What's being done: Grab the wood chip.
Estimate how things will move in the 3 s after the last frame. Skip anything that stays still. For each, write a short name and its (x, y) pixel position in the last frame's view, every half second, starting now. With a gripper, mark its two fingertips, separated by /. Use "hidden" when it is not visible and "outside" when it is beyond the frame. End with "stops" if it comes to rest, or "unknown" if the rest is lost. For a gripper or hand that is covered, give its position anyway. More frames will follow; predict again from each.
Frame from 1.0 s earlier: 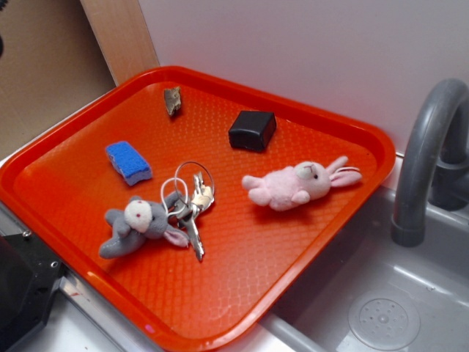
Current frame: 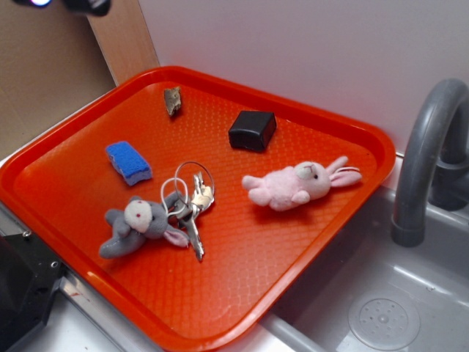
brown wood chip: (172, 100) (172, 100) (172, 100) (172, 100) (170, 103) (142, 102) (125, 94)
robot's right gripper: (38, 6)/(84, 13) (74, 9)/(124, 13) (120, 61)/(165, 64) (155, 93)/(196, 94) (163, 106)/(187, 109) (148, 98)/(170, 111) (115, 77)/(134, 95)

